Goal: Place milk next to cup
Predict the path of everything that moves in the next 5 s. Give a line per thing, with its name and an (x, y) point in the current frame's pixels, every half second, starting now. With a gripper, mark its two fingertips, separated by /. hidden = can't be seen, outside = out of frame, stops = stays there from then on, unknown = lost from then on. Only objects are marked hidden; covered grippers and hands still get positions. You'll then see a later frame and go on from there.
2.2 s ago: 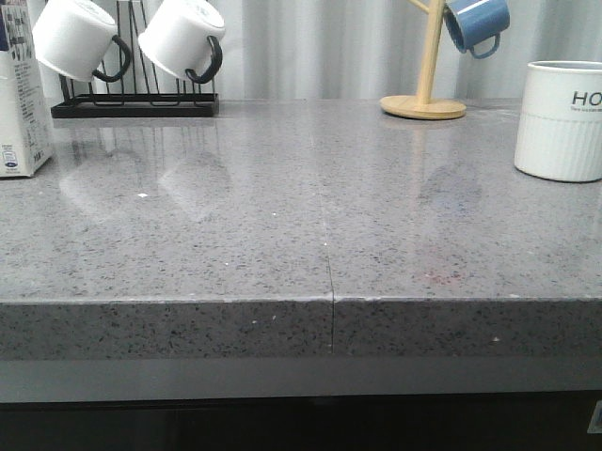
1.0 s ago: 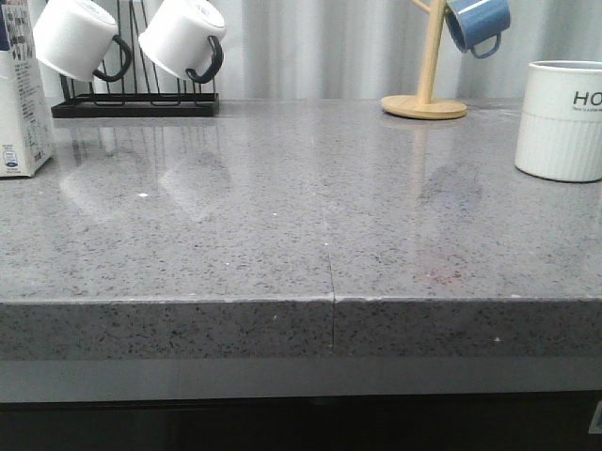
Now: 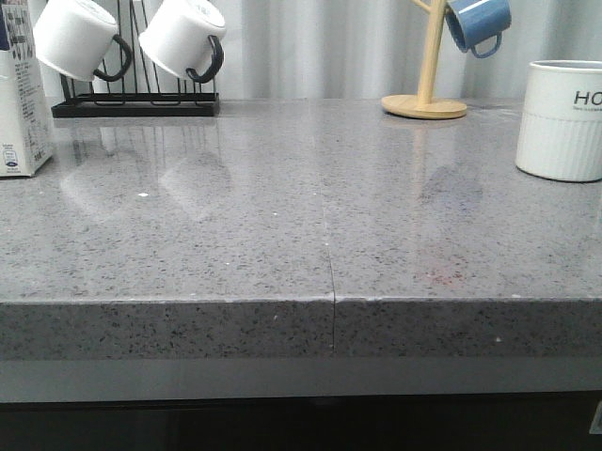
white HOME mug: (568, 120) (568, 120) (567, 120) (549, 107) (421, 88) (330, 108) (322, 127) stops
robot's right gripper: outside outside outside outside (465, 79)/(470, 79) (370, 125)/(374, 125) (374, 129)/(400, 127) (489, 65)/(498, 65) outside outside outside

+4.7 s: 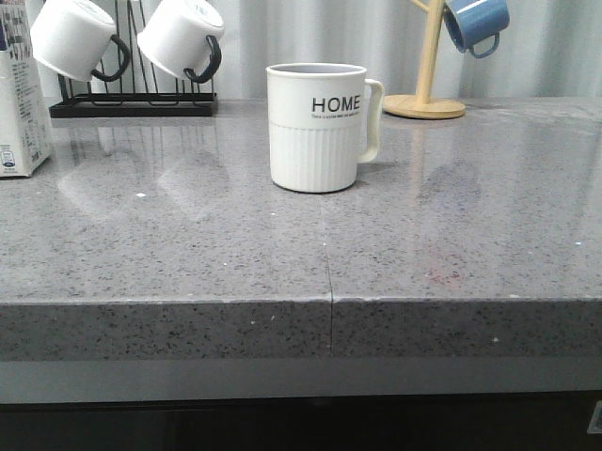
blue and white milk carton: (8, 83) (8, 83) (8, 83) (10, 82) (12, 81) (59, 68) (159, 49) (208, 77) (221, 84) stops
robot's left gripper: outside outside outside outside/(24, 78) (4, 96)/(73, 86) (48, 79)/(95, 72) (197, 54)/(239, 43) (255, 85)/(299, 75) (248, 91)/(317, 73) (181, 72)/(233, 60) outside

